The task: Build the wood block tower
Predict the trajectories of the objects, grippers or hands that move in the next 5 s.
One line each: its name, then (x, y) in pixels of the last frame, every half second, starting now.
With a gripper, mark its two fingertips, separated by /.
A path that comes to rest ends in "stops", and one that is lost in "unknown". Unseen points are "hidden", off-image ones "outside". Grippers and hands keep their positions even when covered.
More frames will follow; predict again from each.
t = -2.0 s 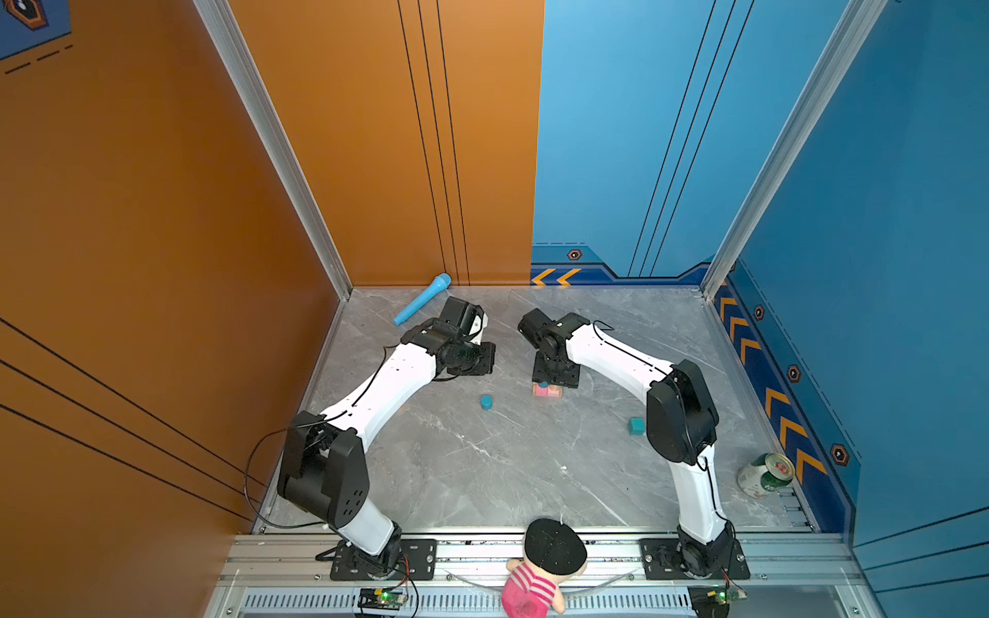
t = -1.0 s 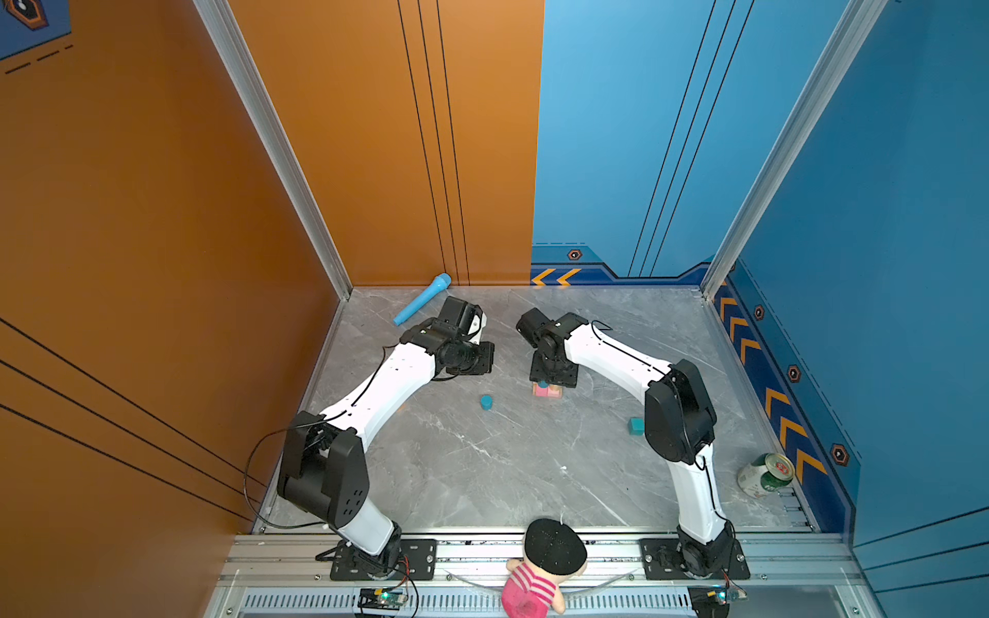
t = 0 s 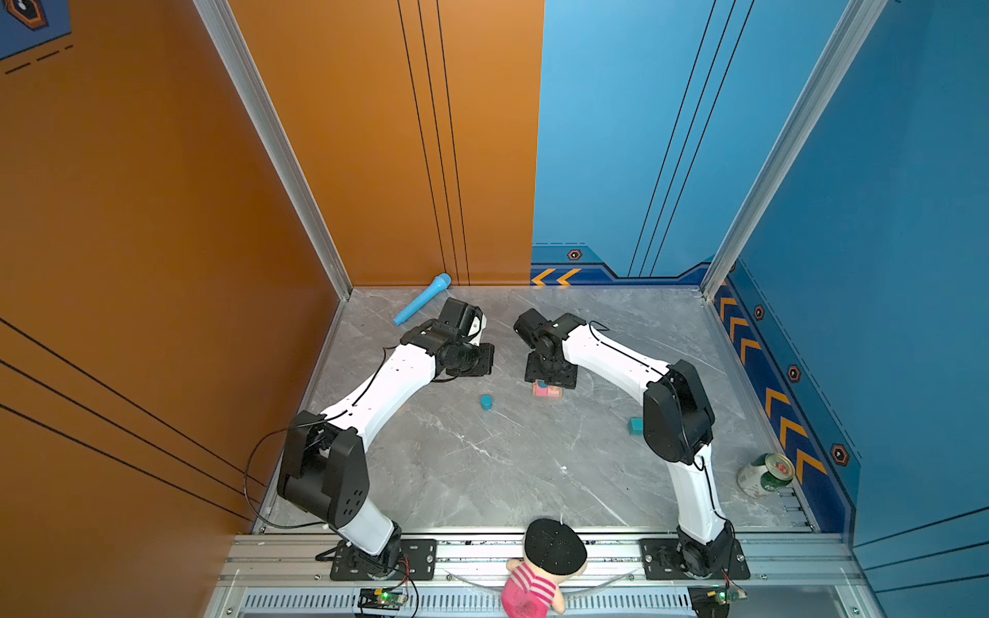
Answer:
robot's right gripper: (536, 379)/(563, 383) (537, 379)/(564, 383) (538, 379)/(564, 384) (538, 381)/(565, 385) (537, 381)/(566, 386) (532, 377)/(567, 383) (553, 371)/(570, 375) (571, 395)/(571, 395) (559, 393)/(560, 393) stops

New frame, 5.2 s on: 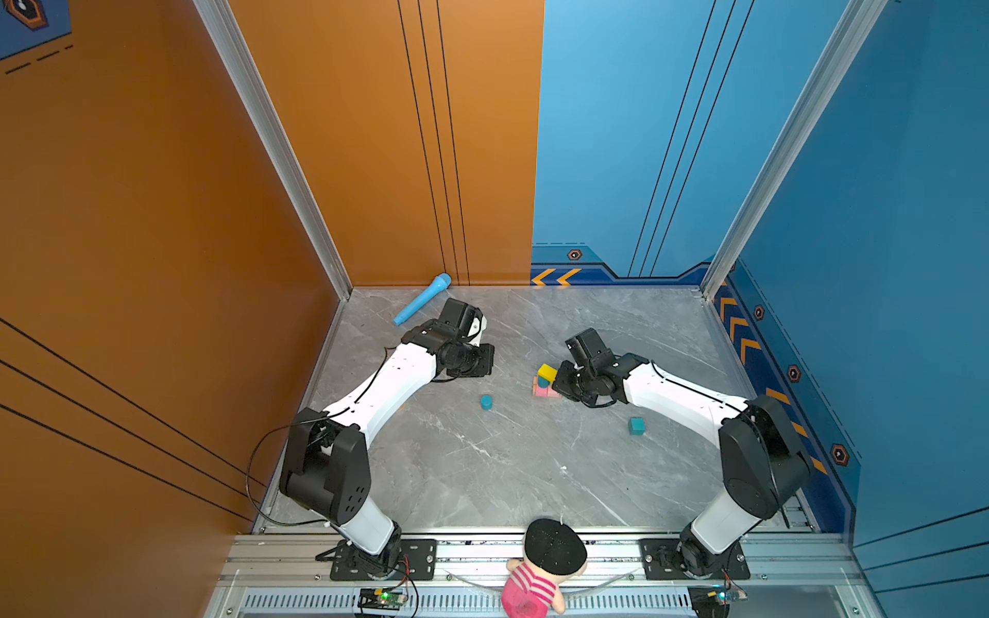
teal cube block: (637, 425) (637, 425) (637, 425) (637, 425) (636, 425) (632, 425) (630, 423) (625, 408) (593, 382) (559, 365) (553, 369)
robot's right gripper: (558, 388)/(558, 388) (589, 381)/(589, 381) (626, 414)/(650, 423) (629, 424)/(658, 434) (626, 425)/(645, 432) (625, 424)/(640, 429) (625, 421)/(636, 424) (625, 412)/(635, 416) (589, 364)/(600, 366) (549, 362)/(559, 361) (548, 368)/(558, 367)

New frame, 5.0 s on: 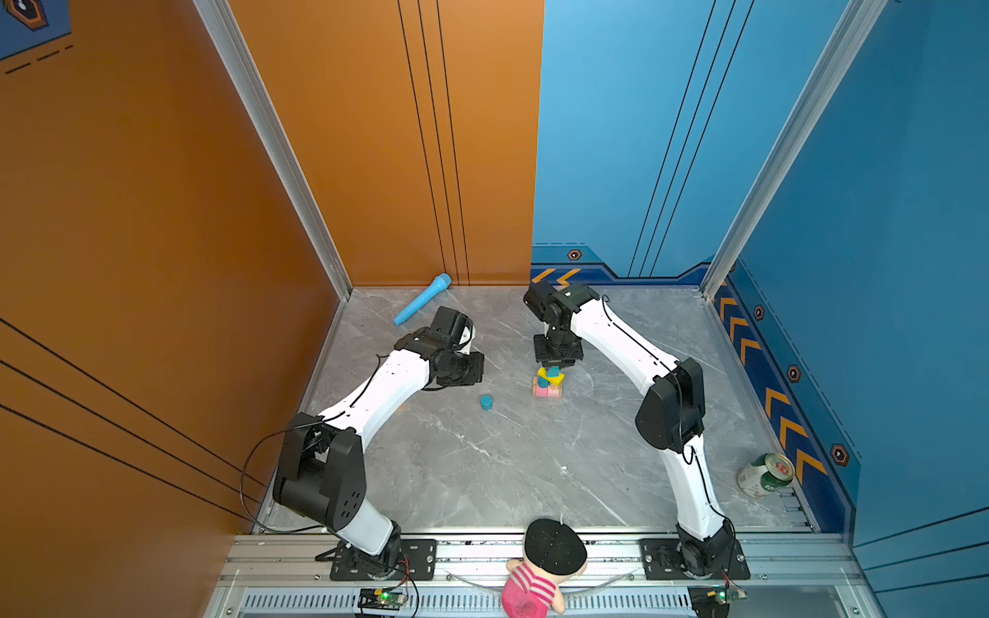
robot's left gripper: (479, 376)/(479, 376) (478, 376)/(478, 376) (478, 376)/(478, 376) (478, 376)/(478, 376) (477, 377)/(477, 377) (477, 377)/(477, 377) (477, 377)/(477, 377) (475, 383)/(484, 382) (475, 400)/(498, 401) stops
robot's right gripper: (548, 368)/(558, 367) (546, 369)/(556, 368) (547, 368)/(557, 368) (547, 369)/(557, 368) (544, 370)/(560, 369) (544, 370)/(561, 369) (543, 370)/(562, 369) (554, 357)/(579, 356) (592, 363)/(618, 368) (606, 361)/(630, 370) (611, 362)/(634, 372)

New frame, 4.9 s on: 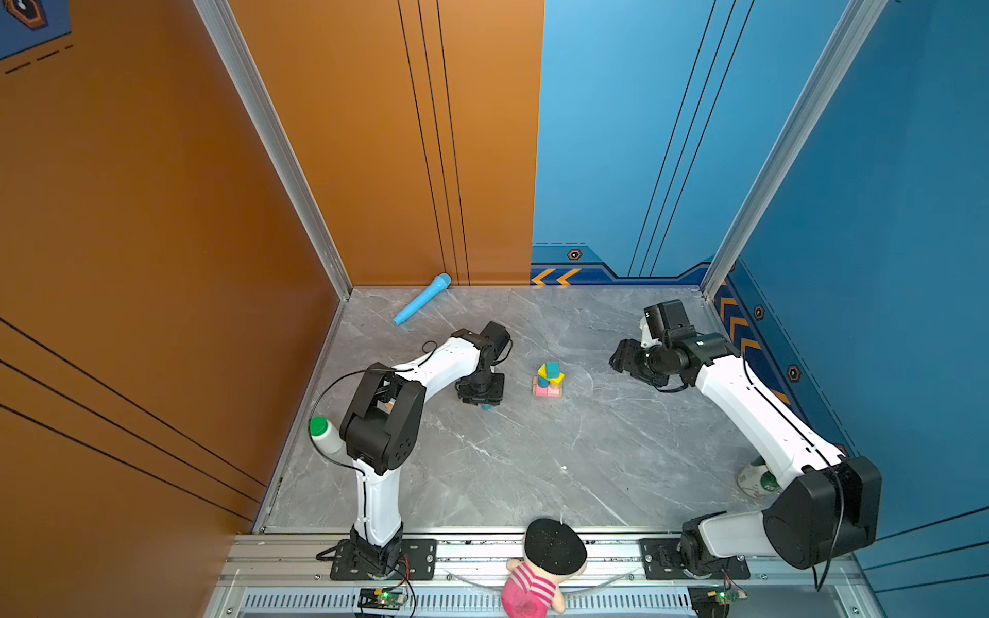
teal cylinder block: (487, 402) (487, 402) (487, 402) (487, 402) (487, 402) hidden (553, 362) stops
robot's left gripper: (479, 404)/(495, 405) (480, 404)/(494, 405) (483, 401)/(494, 402) (482, 403)/(493, 403) (488, 387)/(497, 388) (533, 331)/(543, 336) (545, 352)/(554, 358) (549, 360)/(558, 366) stops
robot's right gripper: (611, 362)/(634, 371) (611, 362)/(634, 371) (611, 361)/(633, 371) (612, 363)/(633, 372) (612, 363)/(633, 372) (610, 369)/(630, 378) (614, 378)/(633, 388) (613, 384)/(632, 394) stops

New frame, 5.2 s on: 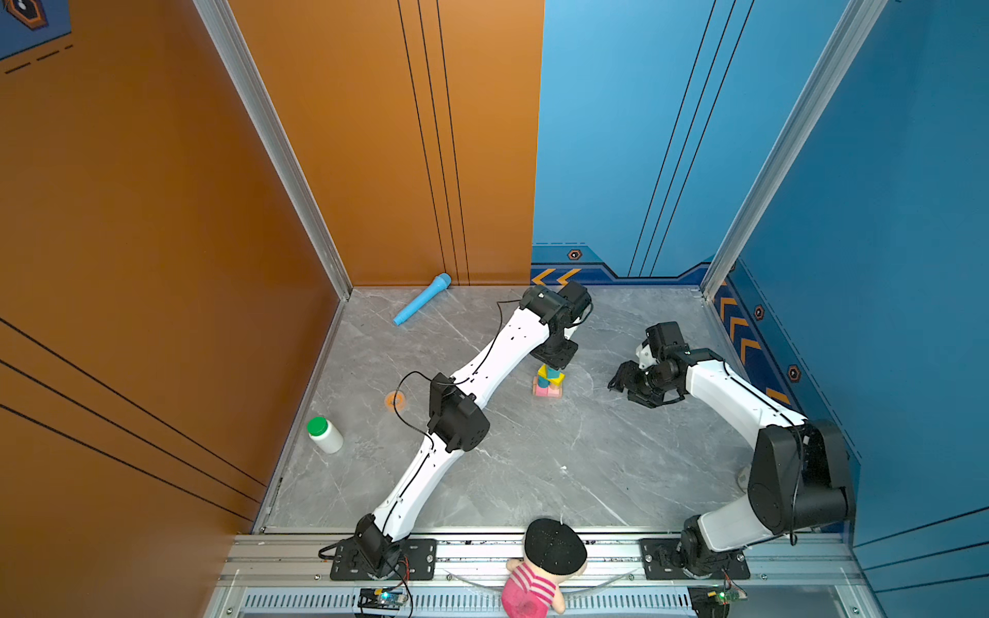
robot's left gripper: (548, 360)/(557, 366) (548, 360)/(558, 365) (547, 360)/(559, 366) (547, 361)/(559, 367) (548, 360)/(560, 366) (548, 360)/(561, 366) (548, 360)/(561, 366) (542, 358)/(564, 367) (522, 336)/(558, 349) (469, 326)/(509, 340) (390, 364)/(434, 363)
robot's right gripper: (609, 386)/(628, 397) (609, 388)/(627, 398) (609, 389)/(627, 399) (608, 390)/(627, 400) (608, 390)/(627, 400) (608, 391)/(627, 401) (608, 392)/(626, 402) (608, 393)/(626, 403) (609, 379)/(633, 393) (633, 355)/(665, 374) (653, 366)/(690, 381)

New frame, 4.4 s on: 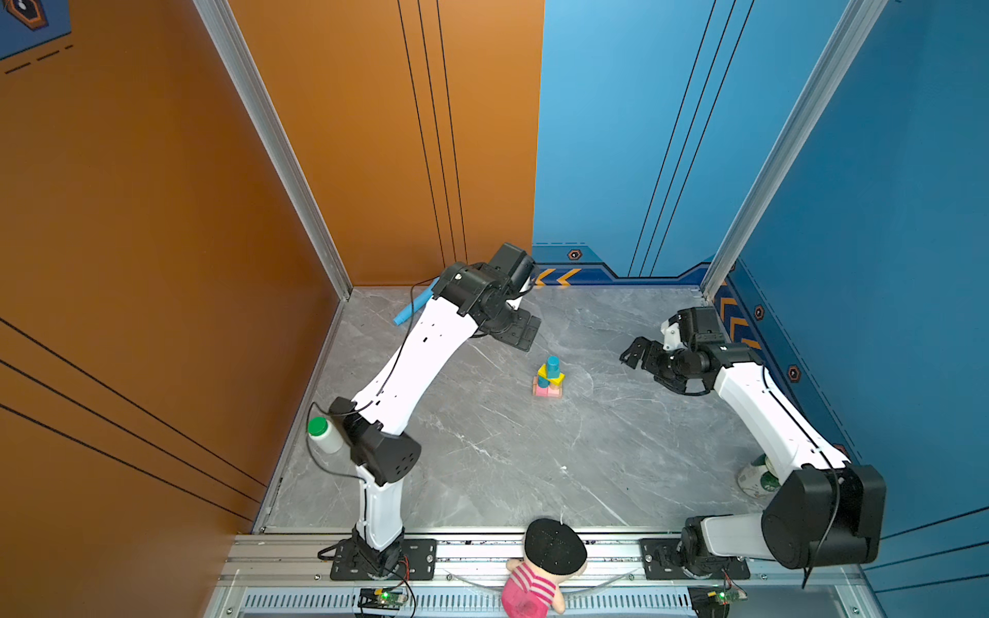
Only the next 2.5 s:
robot's left gripper: (487, 322)/(527, 338) (406, 351)/(450, 353) (373, 383)/(415, 378) (385, 383)/(423, 381) (390, 383)/(427, 382) (382, 372)/(419, 369)
robot's right gripper: (622, 358)/(653, 376) (652, 361)/(688, 377) (649, 377)/(686, 385) (643, 377)/(681, 380) stops

